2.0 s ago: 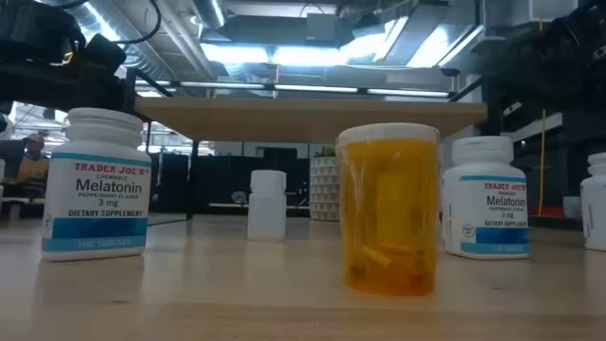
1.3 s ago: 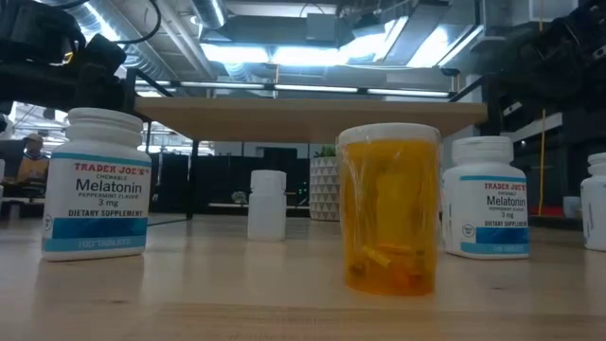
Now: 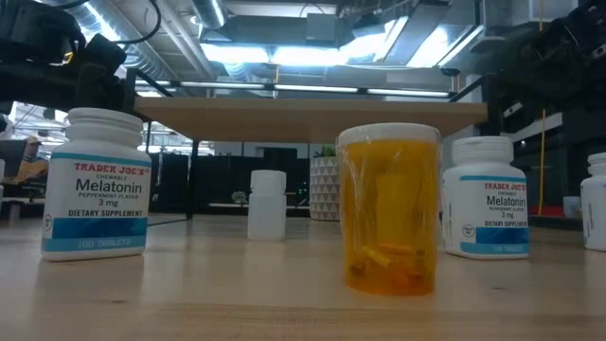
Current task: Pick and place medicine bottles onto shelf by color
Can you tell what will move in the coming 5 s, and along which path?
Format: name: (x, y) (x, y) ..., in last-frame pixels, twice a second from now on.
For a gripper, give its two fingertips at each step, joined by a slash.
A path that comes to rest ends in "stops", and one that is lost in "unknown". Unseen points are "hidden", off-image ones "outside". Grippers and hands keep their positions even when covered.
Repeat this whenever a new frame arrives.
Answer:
robot's left gripper: (175, 114)/(175, 114) (175, 114)/(175, 114) (175, 114)/(175, 114) (175, 114)/(175, 114) (176, 113)/(176, 113) (176, 109)/(176, 109) (175, 103)/(174, 102) (177, 106)/(175, 98) (177, 105)/(175, 98) (173, 51)/(166, 40) (171, 45)/(162, 33)
robot's right gripper: (489, 85)/(487, 87) (481, 86)/(479, 88) (479, 89)/(477, 90) (479, 89)/(477, 91) (482, 101)/(480, 102) (476, 103)/(475, 103) (471, 100)/(468, 102) (478, 88)/(464, 98) (471, 80)/(463, 88) (546, 23)/(512, 48) outside/(487, 12)

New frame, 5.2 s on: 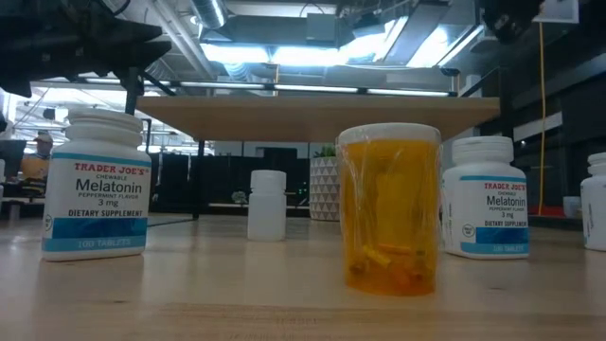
robot's left gripper: (171, 45)/(163, 33) (171, 44)/(162, 32) (167, 26)/(158, 14) stops
robot's right gripper: outside/(480, 9) (550, 43)/(519, 69) (510, 89)/(494, 97) (523, 79)/(504, 91) outside/(570, 61) outside/(593, 81) outside/(598, 79) outside outside/(601, 59) outside/(574, 59) outside/(584, 70)

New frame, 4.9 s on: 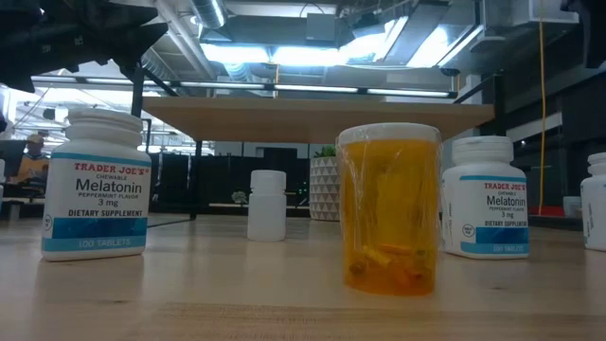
white and blue melatonin bottle: (604, 203) (604, 203) (604, 203) (604, 203) (604, 203) (604, 203) (602, 203) (597, 203) (593, 203) (583, 203) (568, 148)
robot's right gripper: outside/(590, 75) (598, 58)/(575, 71) outside/(585, 91) outside/(598, 116) outside/(583, 125) outside outside/(581, 168) outside/(573, 181) (596, 181)/(561, 181) (580, 182)/(553, 182) (579, 179)/(550, 180)

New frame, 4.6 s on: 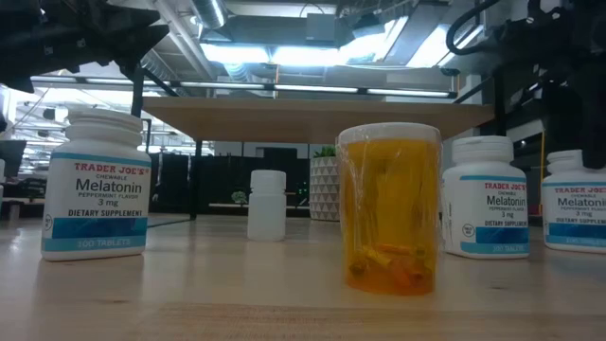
white and blue melatonin bottle: (581, 203) (565, 134) (549, 66) (496, 27) (419, 9) (410, 65) (411, 90) (411, 105) stops
robot's right gripper: (577, 181)/(551, 182) (576, 172)/(547, 174) (567, 61)/(532, 84) outside/(459, 17) outside/(419, 2) (417, 49)/(405, 56) (415, 88)/(403, 93) (415, 92)/(400, 96) (415, 90)/(398, 92) (413, 88)/(395, 86) (404, 78)/(384, 75)

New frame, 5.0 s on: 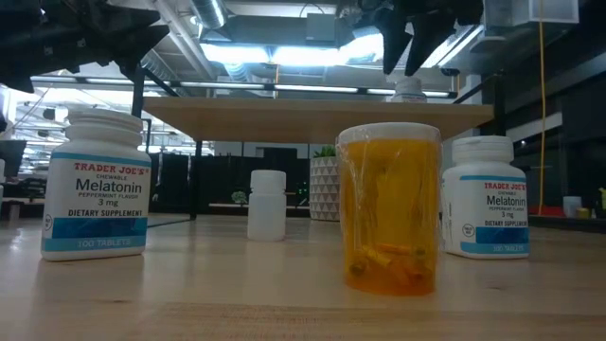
robot's left gripper: (168, 28)/(161, 17) (168, 28)/(161, 17) (168, 28)/(161, 17) (168, 28)/(161, 17) (168, 28)/(161, 17) (168, 28)/(160, 17) (163, 23)/(152, 11) (150, 20)/(133, 5) (143, 2)/outside (145, 12)/outside (145, 12)/outside
robot's right gripper: (404, 78)/(384, 75) (403, 79)/(392, 82) (414, 84)/(406, 87) (408, 90)/(403, 92) (397, 92)/(393, 95) (439, 53)/(428, 72) (516, 19)/(502, 46) outside outside/(431, 6) outside/(428, 33) (504, 86)/(472, 101)

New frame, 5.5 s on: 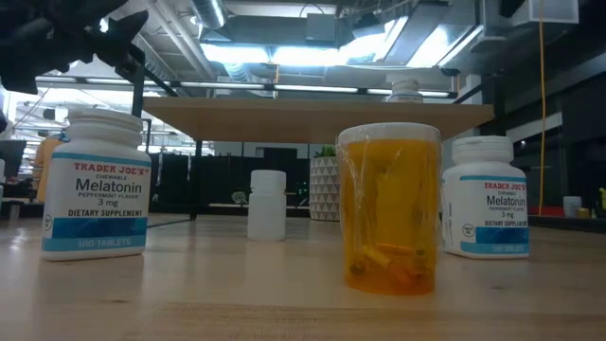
white and blue melatonin bottle: (485, 199) (485, 199) (485, 199) (485, 199) (485, 199) (485, 199) (485, 199) (489, 197) (465, 119) (434, 23) (452, 8)
robot's left gripper: (146, 16)/(129, 0) outside outside stops
robot's right gripper: (534, 7)/(501, 28) outside/(508, 4) outside/(461, 22) (481, 42)/(466, 61) (495, 117)/(456, 130) (478, 163)/(437, 166) (473, 186)/(435, 184) (470, 202)/(442, 198) (477, 114)/(450, 126) outside outside/(436, 8)

